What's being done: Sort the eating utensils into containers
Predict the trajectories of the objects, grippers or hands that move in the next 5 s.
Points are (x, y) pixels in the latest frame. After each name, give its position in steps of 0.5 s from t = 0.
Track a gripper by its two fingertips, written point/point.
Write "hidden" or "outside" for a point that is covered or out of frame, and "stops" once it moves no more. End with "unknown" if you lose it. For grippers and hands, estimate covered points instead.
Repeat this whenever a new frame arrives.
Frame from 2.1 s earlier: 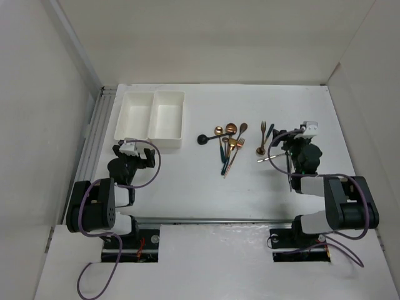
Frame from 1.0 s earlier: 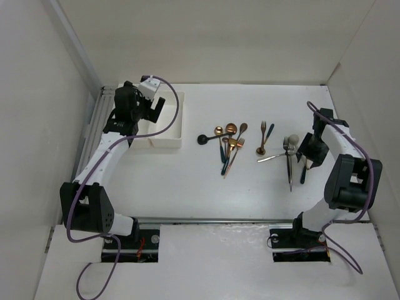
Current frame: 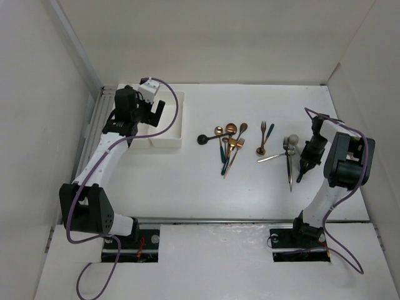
gold fork with dark green handle: (305, 164) (256, 128) (200, 86) (189, 78) (189, 79) (166, 81) hidden hidden (133, 122) stops
slim silver fork: (291, 167) hidden hidden (291, 167) hidden (291, 167) (291, 167) (291, 167) (291, 167) (291, 167) (277, 146)
black metal fork: (288, 158) hidden hidden (288, 158) hidden (288, 158) (288, 158) (288, 158) (287, 158) (286, 158) (277, 156)
robot's left gripper: (136, 103)/(158, 113) (157, 111)/(174, 122) (183, 106)/(193, 122) (178, 100)/(188, 108) (183, 100)/(185, 101) (139, 110)/(142, 110) (125, 123)/(128, 123) (127, 124)/(133, 125) (124, 121)/(137, 122) (126, 102)/(139, 104) (143, 101)/(156, 105)
robot's right gripper: (302, 171)/(304, 172) (311, 122)/(313, 123) (196, 91)/(197, 91) (182, 91)/(183, 91) (181, 92)/(182, 93) (247, 96)/(254, 99) (286, 154)/(291, 156) (288, 163)/(293, 165) (292, 163)/(297, 165) (290, 162)/(293, 164) (300, 153)/(300, 153)

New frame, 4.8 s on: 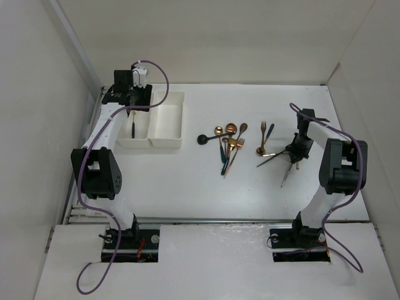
slim silver fork: (291, 166) (247, 100) (190, 99) (179, 98) (132, 104) (142, 122) stops
black metal fork: (277, 156) (279, 156) (279, 156) (279, 156) (279, 156) (278, 155) (276, 154) (273, 152) (255, 115) (220, 89) (196, 84)
robot's left gripper: (135, 103)/(148, 105) (177, 102)/(189, 113) (193, 110)/(199, 116) (184, 106)/(186, 107) (132, 112)/(134, 113) (130, 122)/(141, 124) (127, 109)/(138, 110) (125, 102)/(137, 103) (140, 95)/(152, 98) (197, 99)/(205, 107) (199, 101)/(200, 101)
robot's right gripper: (294, 162)/(294, 162) (251, 87)/(251, 87) (189, 94)/(189, 94) (185, 92)/(200, 94) (255, 126)/(271, 136) (264, 152)/(278, 162) (270, 153)/(276, 158) (271, 155)/(271, 155) (268, 136)/(268, 136) (199, 83)/(199, 83) (193, 90)/(193, 90)

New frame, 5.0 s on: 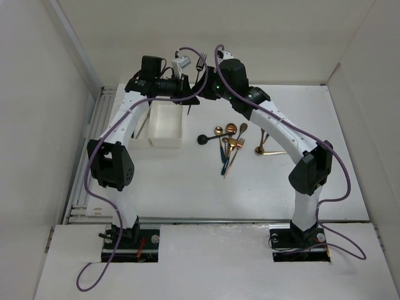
black metal fork: (196, 84) (139, 91) (144, 115) (145, 122) stops
shiny silver fork: (286, 152) (286, 152) (286, 152) (286, 152) (287, 152) (245, 101) (199, 98) (193, 94) (146, 97) (145, 113) (146, 121)
beige spoon: hidden (301, 151) (301, 151) (301, 151) (293, 126) hidden (293, 126) (293, 126) (293, 126) (297, 125) (299, 125)
robot's left gripper: (198, 101)/(199, 101) (141, 103)/(143, 104) (134, 121)/(140, 122) (131, 118)/(141, 120) (136, 107)/(145, 109) (189, 107)/(196, 114) (196, 107)/(202, 114) (197, 109)/(197, 110) (148, 107)/(149, 107) (142, 125)/(144, 125) (136, 124)/(146, 126)
robot's right gripper: (192, 89)/(196, 90) (263, 116)/(276, 128) (271, 151)/(283, 163) (278, 150)/(289, 162) (286, 154)/(286, 154) (244, 98)/(244, 98) (198, 99)/(198, 99) (193, 97)/(200, 99) (265, 91)/(283, 98) (275, 118)/(293, 122) (281, 111)/(299, 114)

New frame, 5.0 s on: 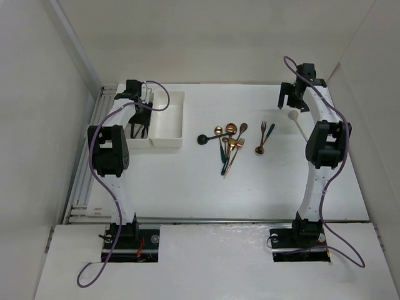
beige spoon: (299, 125) (299, 125) (299, 125) (262, 110) (200, 89) (188, 94) (173, 106) (177, 118) (179, 121) stops
gold spoon with dark green handle: (265, 140) (265, 140) (265, 140) (265, 140) (265, 140) (265, 140) (265, 140) (265, 140) (267, 140) (271, 141) (271, 133)
robot's left gripper: (136, 124)/(146, 126) (135, 121)/(145, 123) (134, 120)/(144, 123) (146, 88)/(164, 98) (190, 90)/(200, 99) (192, 99)/(193, 100) (175, 107)/(176, 107) (165, 117)/(176, 118) (159, 107)/(172, 108) (158, 106)/(171, 107) (178, 104)/(187, 110)
robot's right gripper: (282, 108)/(301, 111) (287, 112)/(305, 114) (290, 115)/(298, 116) (283, 82)/(291, 85) (190, 80)/(195, 83) (190, 76)/(194, 80) (221, 87)/(231, 95) (269, 121)/(277, 126) (269, 133)/(277, 136) (274, 134)/(274, 134) (278, 114)/(279, 114)

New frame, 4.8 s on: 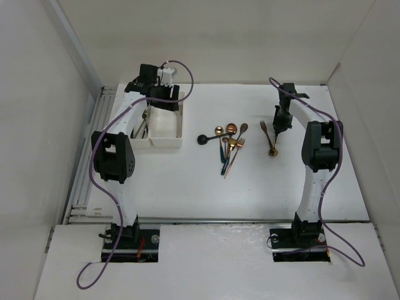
gold spoon with dark green handle: (276, 140) (262, 120) (230, 127) (218, 131) (211, 132) (211, 132) (192, 97) (174, 102) (175, 115) stops
brown wooden fork: (267, 135) (264, 133) (262, 133) (262, 133) (262, 133) (262, 133) (262, 133) (262, 133) (262, 133) (263, 133) (264, 110)
robot's left gripper: (167, 106)/(179, 109) (187, 98)/(194, 109) (185, 90)/(184, 108) (201, 98)/(196, 110) (203, 111)/(200, 119) (203, 115)/(202, 117) (191, 103)/(192, 106) (169, 123)/(171, 122) (161, 120)/(172, 119) (110, 65)/(135, 69) (140, 85)/(163, 91)
robot's right gripper: (278, 132)/(278, 132) (269, 83)/(270, 83) (227, 117)/(228, 117) (205, 124)/(206, 124) (204, 123)/(204, 123) (201, 122)/(202, 123) (256, 68)/(269, 76) (259, 81)/(275, 89) (261, 94)/(281, 100) (257, 136)/(270, 138) (268, 132)/(268, 132)

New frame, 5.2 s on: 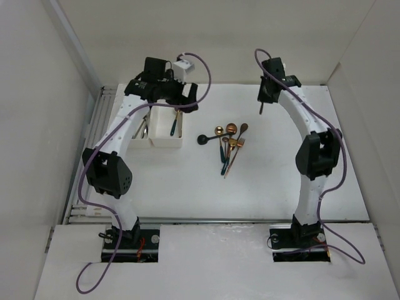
brown wooden fork: (264, 96) (209, 80) (198, 90) (175, 86) (144, 104) (141, 119) (142, 121) stops
copper fork: (234, 157) (234, 157) (234, 157) (234, 157) (234, 157) (234, 157) (232, 146) (228, 127) (224, 108) (196, 114) (184, 114)
robot's left gripper: (181, 97)/(198, 107) (202, 100)/(215, 110) (202, 105)/(203, 106) (185, 101)/(186, 102) (135, 110)/(137, 110) (133, 122)/(140, 123) (131, 120)/(141, 121) (132, 112)/(149, 115) (175, 99)/(189, 106) (194, 117)/(200, 121) (186, 118)/(188, 118)
robot's right gripper: (262, 101)/(262, 101) (207, 88)/(207, 88) (200, 99)/(200, 99) (196, 92)/(209, 96) (232, 143)/(242, 145) (235, 144)/(244, 146) (238, 151)/(243, 152) (243, 151)/(243, 151) (226, 100)/(226, 100) (197, 104)/(197, 104) (188, 104)/(200, 107)

